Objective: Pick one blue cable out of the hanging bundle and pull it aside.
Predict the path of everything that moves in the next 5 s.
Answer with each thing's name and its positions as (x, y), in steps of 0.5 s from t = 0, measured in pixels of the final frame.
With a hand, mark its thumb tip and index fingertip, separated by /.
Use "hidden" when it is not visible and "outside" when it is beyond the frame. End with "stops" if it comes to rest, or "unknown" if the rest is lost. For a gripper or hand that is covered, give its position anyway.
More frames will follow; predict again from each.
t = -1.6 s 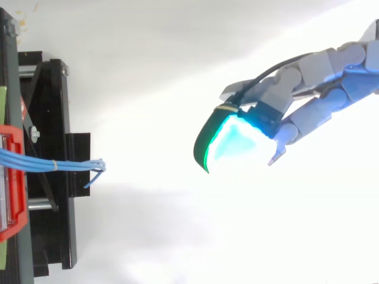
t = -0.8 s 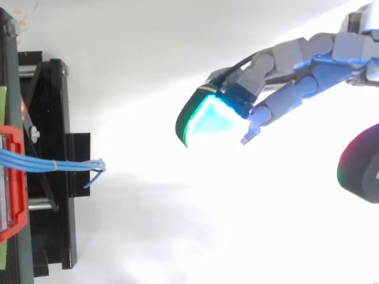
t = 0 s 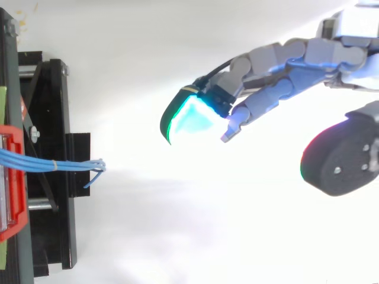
blue cable: (53, 165) (53, 165) (53, 165) (53, 165) (53, 165) (53, 165) (53, 165) (53, 166) (53, 167) (54, 170) (56, 175)
bundle of blue cables: (52, 166) (52, 166) (52, 166) (52, 166) (52, 166) (52, 166) (52, 166) (52, 167) (52, 168) (53, 171) (54, 175)
five-fingered robot hand: (299, 159)/(186, 146) (248, 155)/(155, 144) (197, 150)/(124, 143) (172, 133)/(107, 125) (162, 132)/(100, 119) (139, 134)/(84, 120) (105, 147)/(56, 134) (103, 159)/(62, 147) (101, 170)/(68, 160) (102, 184)/(72, 174) (103, 200)/(75, 187)

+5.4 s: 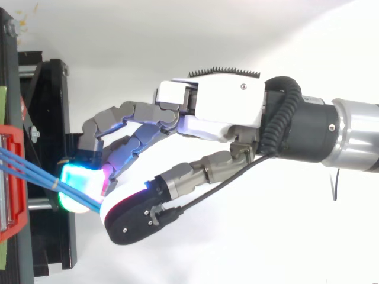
blue cable: (59, 185) (62, 192) (67, 195) (69, 190) (64, 185) (62, 194) (63, 196) (67, 193) (71, 190) (76, 189) (78, 187)
bundle of blue cables: (56, 185) (58, 191) (64, 193) (65, 189) (61, 183) (59, 193) (60, 194) (64, 192) (68, 189) (72, 188) (74, 186)
five-fingered robot hand: (105, 217)/(76, 207) (108, 222)/(77, 214) (104, 211)/(82, 214) (97, 200)/(78, 208) (88, 202)/(65, 201) (91, 223)/(62, 212) (97, 229)/(66, 214) (96, 222)/(76, 213) (99, 216)/(85, 210) (107, 210)/(90, 205) (102, 201)/(90, 204)

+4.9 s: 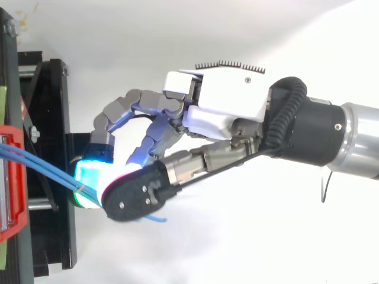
blue cable: (78, 187) (78, 187) (78, 186) (78, 186) (78, 186) (78, 180) (74, 190) (71, 201) (72, 199) (72, 198) (73, 195)
bundle of blue cables: (74, 186) (74, 185) (74, 185) (73, 184) (73, 185) (73, 181) (69, 192) (67, 202) (68, 201) (68, 199) (70, 196)
five-fingered robot hand: (101, 199)/(90, 204) (104, 204)/(88, 203) (107, 209)/(87, 201) (107, 207)/(87, 199) (103, 193)/(88, 199) (101, 184)/(88, 192) (93, 197)/(79, 202) (87, 212)/(73, 213) (92, 207)/(76, 211) (101, 230)/(76, 211) (97, 220)/(77, 209)

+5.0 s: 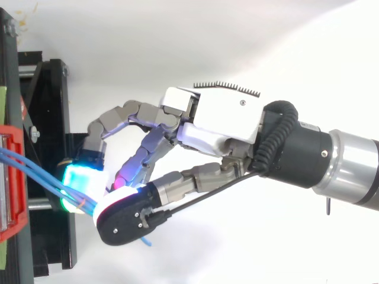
blue cable: (73, 195) (75, 194) (78, 189) (79, 183) (79, 176) (78, 164) stops
bundle of blue cables: (70, 196) (71, 195) (74, 192) (75, 187) (75, 181) (73, 172) stops
five-fingered robot hand: (97, 220)/(77, 209) (95, 216)/(77, 207) (98, 210)/(84, 203) (102, 204)/(92, 199) (108, 196)/(100, 193) (122, 191)/(109, 179) (126, 186)/(113, 175) (123, 182)/(113, 175) (121, 179)/(112, 175) (119, 176)/(113, 174) (118, 159)/(118, 175)

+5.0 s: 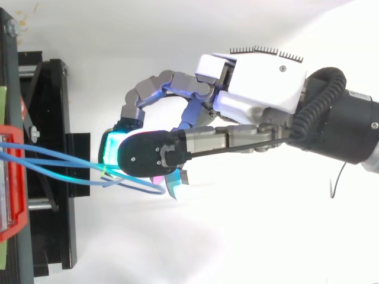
blue cable: (78, 164) (78, 166) (78, 167) (85, 153) (88, 147) (88, 154) (88, 163) (88, 172) stops
bundle of blue cables: (73, 171) (73, 172) (73, 172) (70, 164) (66, 162) (63, 166) (60, 170) (57, 173) stops
five-fingered robot hand: (118, 159)/(118, 175) (124, 182)/(120, 178) (126, 189)/(120, 178) (144, 170)/(139, 153) (156, 163)/(150, 142) (156, 175)/(148, 153) (158, 187)/(147, 169) (160, 200)/(147, 186) (161, 204)/(147, 192) stops

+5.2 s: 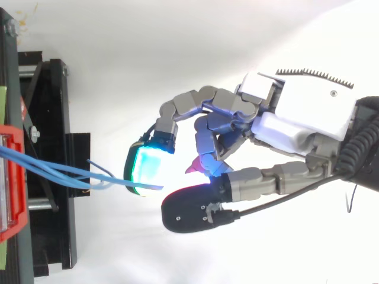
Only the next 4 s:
robot's hand: (225, 183) (207, 210) (206, 211) (202, 210) stops

